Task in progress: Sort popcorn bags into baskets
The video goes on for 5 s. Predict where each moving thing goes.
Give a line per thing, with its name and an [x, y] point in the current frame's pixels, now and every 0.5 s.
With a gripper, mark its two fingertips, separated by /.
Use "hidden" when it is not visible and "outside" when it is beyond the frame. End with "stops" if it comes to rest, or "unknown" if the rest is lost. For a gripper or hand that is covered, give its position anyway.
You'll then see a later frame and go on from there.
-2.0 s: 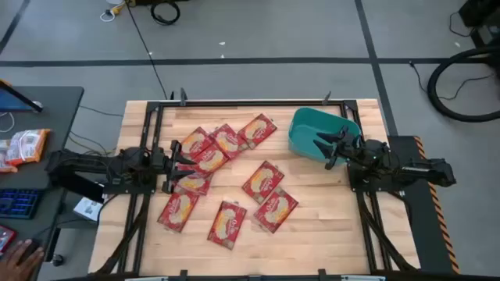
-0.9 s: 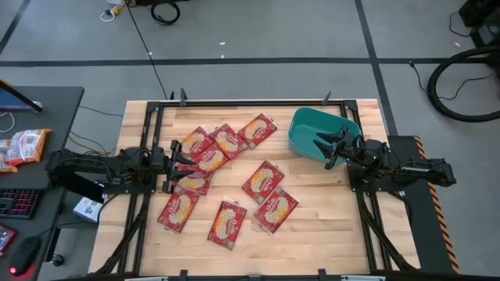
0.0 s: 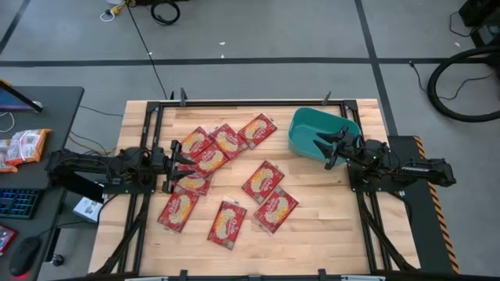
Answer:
robot's left gripper: [197, 164]/[196, 171] [196, 162]/[194, 170] [191, 157]/[189, 164] [193, 147]/[194, 154] [194, 147]/[194, 153] [199, 148]/[200, 153] [198, 144]/[200, 150] stops
robot's right gripper: [313, 140]/[316, 133] [313, 139]/[317, 132] [318, 132]/[321, 127] [311, 138]/[312, 131] [281, 140]/[284, 132] [256, 149]/[258, 141] [239, 158]/[239, 149] [231, 164]/[230, 153] [230, 161]/[229, 151] [230, 157]/[230, 153] [228, 153]/[228, 153]

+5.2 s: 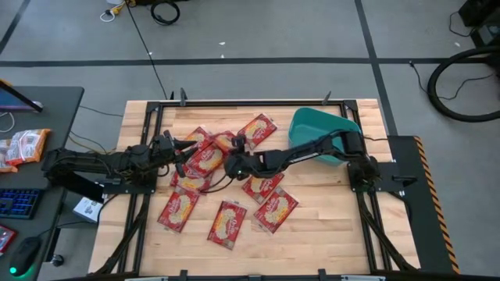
red popcorn bag: [230, 145] [243, 153] [259, 144] [281, 135] [302, 131] [317, 133] [322, 137] [325, 140] [328, 144] [329, 144] [322, 146]
robot's right gripper: [230, 150]/[230, 150] [238, 145]/[238, 145] [261, 136]/[261, 136] [287, 125]/[287, 125] [305, 116]/[305, 116] [317, 122]/[318, 122] [322, 125]/[322, 125] [326, 131]/[326, 131] [320, 136]/[321, 136] [322, 131]/[323, 130] [318, 133]/[325, 130]

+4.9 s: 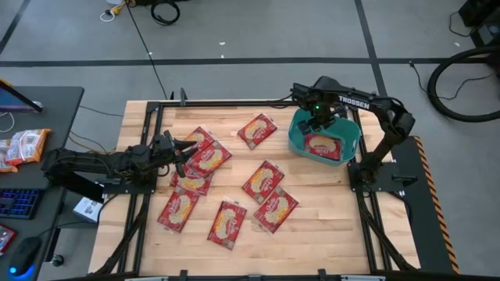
red popcorn bag: [257, 130] [257, 130] [257, 130] [257, 130] [257, 130] [257, 130] [262, 128] [267, 126] [270, 125] hidden [330, 134]
robot's left gripper: [197, 142]/[199, 148] [196, 141]/[199, 146] [196, 141]/[199, 146] [196, 144]/[199, 150] [189, 135]/[194, 140] stops
robot's right gripper: [319, 133]/[324, 130] [287, 119]/[292, 113] [255, 142]/[257, 135] [247, 150]/[249, 143] [246, 150]/[247, 143] [250, 146]/[251, 143] [253, 141]/[253, 141] [258, 129]/[258, 129] [278, 136]/[278, 136] [303, 142]/[303, 142] [319, 140]/[319, 140]

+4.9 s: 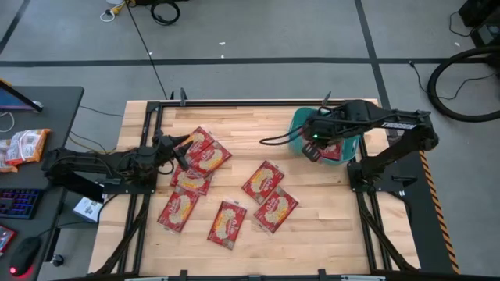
red popcorn bag: [328, 134] [339, 133] [337, 138] [331, 141] [326, 142] stops
robot's right gripper: [315, 141]/[315, 141] [336, 129]/[336, 128] [346, 133]/[346, 133] [339, 137]/[340, 137] [321, 134]/[322, 134] [296, 132]/[303, 129] [263, 158]/[266, 152] [257, 191]/[258, 183] [244, 197]/[245, 189] [239, 195]/[240, 187] [244, 193]/[245, 186]

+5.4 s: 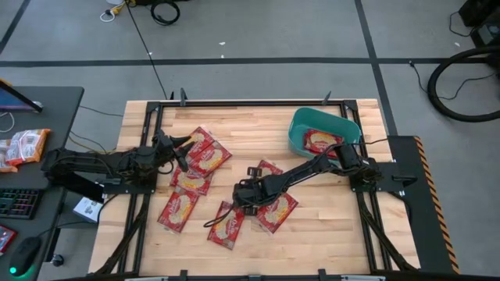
red popcorn bag: [265, 180] [283, 167] [301, 153] hidden hidden [338, 143] [335, 144] [328, 145] [324, 145] stops
robot's right gripper: [245, 191]/[245, 190] [258, 168]/[258, 168] [282, 150]/[282, 150] [303, 143]/[303, 143] [313, 130]/[313, 130] [337, 125]/[337, 125] [344, 135]/[345, 134] [329, 133]/[333, 131] [299, 132]/[304, 128] [272, 153]/[276, 147] [256, 200]/[255, 192]

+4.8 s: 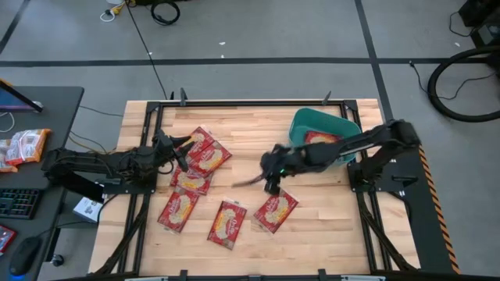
red popcorn bag: [276, 210] [276, 210] [276, 210] [278, 209] [281, 208] [291, 196] [309, 173] [314, 160] [323, 146] [329, 144] [330, 145]
robot's right gripper: [260, 178]/[261, 171] [253, 215]/[252, 207] [254, 222]/[252, 215] [255, 223]/[253, 216] [258, 215]/[257, 215] [270, 189]/[270, 189] [297, 162]/[297, 162] [297, 147]/[297, 146] [307, 129]/[307, 129] [318, 132]/[319, 132] [313, 137]/[314, 136]

